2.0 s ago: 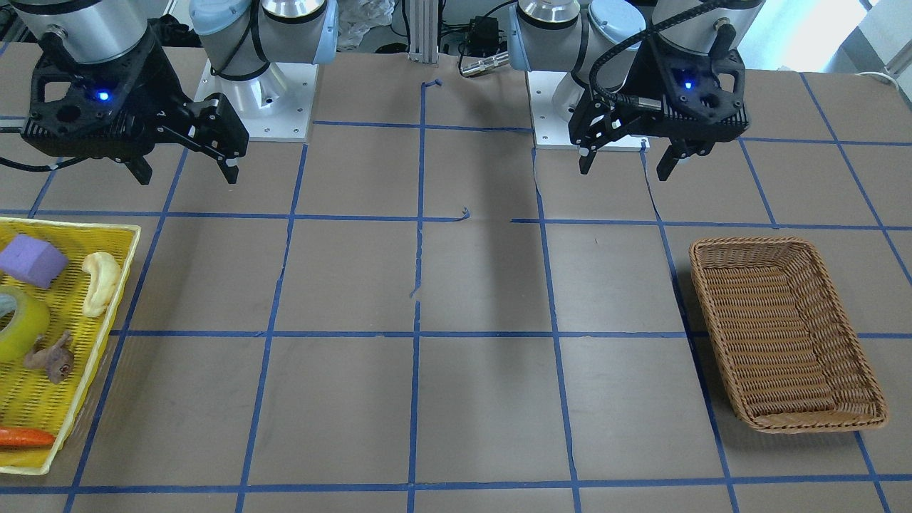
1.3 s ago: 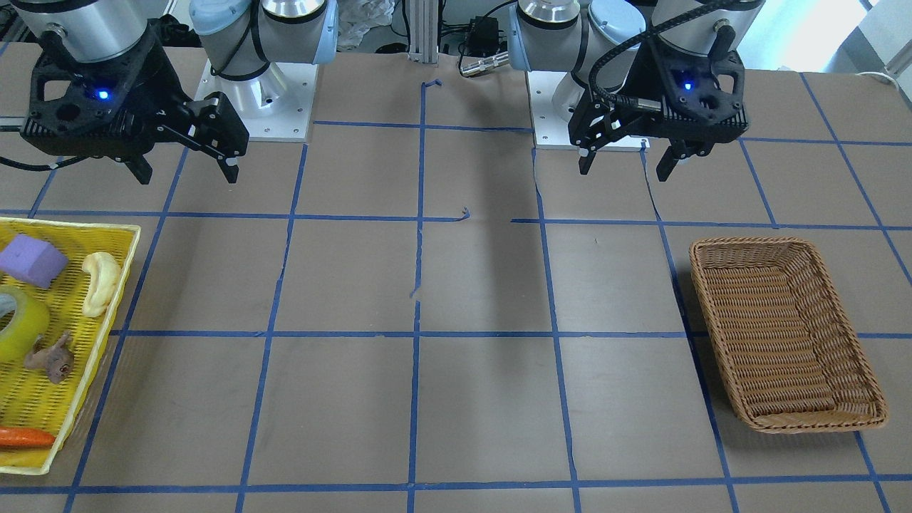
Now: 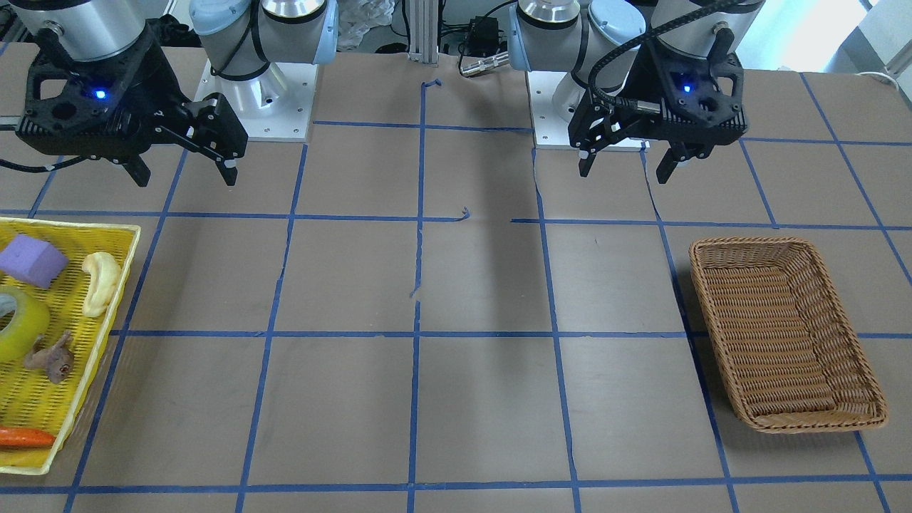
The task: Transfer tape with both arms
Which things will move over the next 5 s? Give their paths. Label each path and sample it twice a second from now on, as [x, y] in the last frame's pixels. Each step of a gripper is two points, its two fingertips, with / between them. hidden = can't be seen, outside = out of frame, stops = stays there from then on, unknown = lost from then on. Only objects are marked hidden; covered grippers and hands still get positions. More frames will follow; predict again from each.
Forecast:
robot's right gripper: [230, 179]/[151, 180] [230, 180]/[151, 181] [227, 179]/[147, 180] [230, 180]/[151, 181] [229, 178]/[149, 178] [181, 183]/[101, 183] [50, 202]/outside [3, 270]/outside [37, 305]/outside [54, 310]/[8, 324] [42, 317]/[29, 320]

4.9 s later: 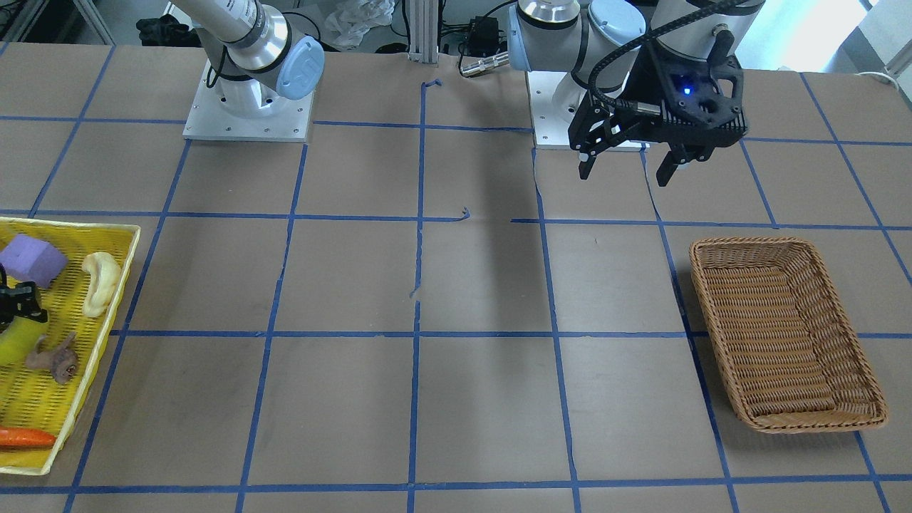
yellow tape roll: [11, 329] [28, 343] [83, 354] [219, 360] [356, 366] [389, 328] [398, 278] [405, 244] stops
robot's left gripper: [656, 181]/[585, 175] [656, 181]/[585, 175] [657, 181]/[586, 175] [657, 181]/[587, 175] [657, 181]/[587, 175] [658, 182]/[587, 175] [657, 182]/[587, 176] [656, 182]/[586, 176] [656, 182]/[586, 176] [648, 191]/[579, 185] [534, 232]/[472, 230]
robot's right gripper: [46, 316]/[32, 320] [28, 320]/[13, 323] [138, 338]/[122, 339] [295, 363]/[281, 361] [406, 375]/[393, 372] [454, 299]/[442, 296] [444, 247]/[433, 245] [440, 249]/[425, 247] [448, 250]/[399, 245] [333, 207]/[266, 200] [240, 187]/[160, 178]

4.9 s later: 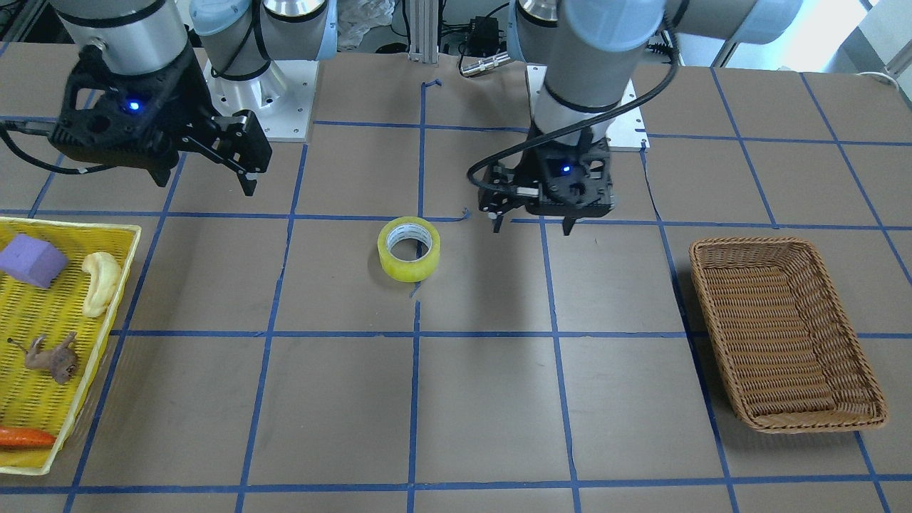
yellow tape roll: [409, 249] [409, 249] [409, 249] [409, 249] [409, 249] [450, 258] [527, 274] [605, 289] [730, 308] [782, 324] [780, 339]
robot's left gripper: [564, 228]/[501, 225] [467, 222]/[412, 220] [468, 234]/[419, 228] [471, 243]/[425, 242] [466, 251]/[423, 251] [447, 256]/[430, 256] [471, 264]/[460, 264] [611, 289]/[599, 290] [782, 304]/[769, 303] [830, 350]/[817, 347] [816, 357]/[804, 355]

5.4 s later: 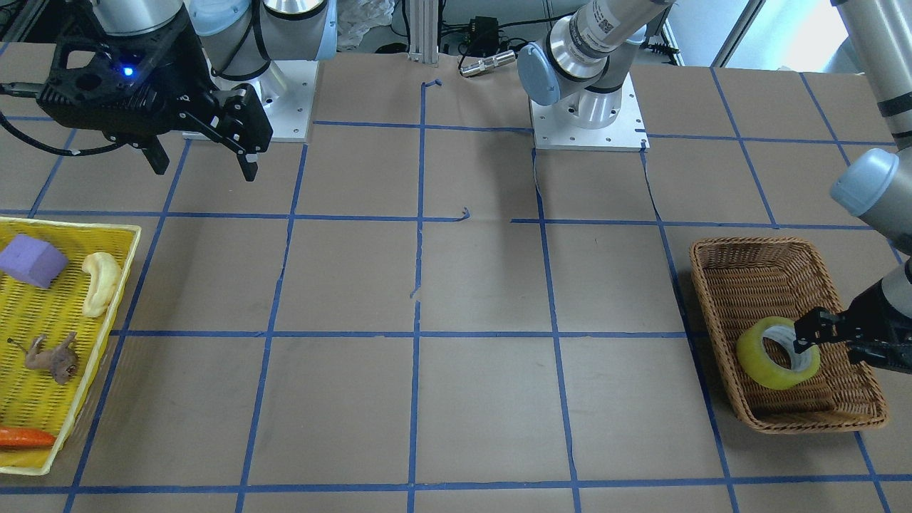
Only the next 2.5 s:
robot's left gripper: [840, 360]/[796, 351] [810, 338]/[744, 325] [675, 253]/[606, 251] [670, 180]/[596, 182] [673, 159]/[598, 161] [666, 153]/[592, 153]

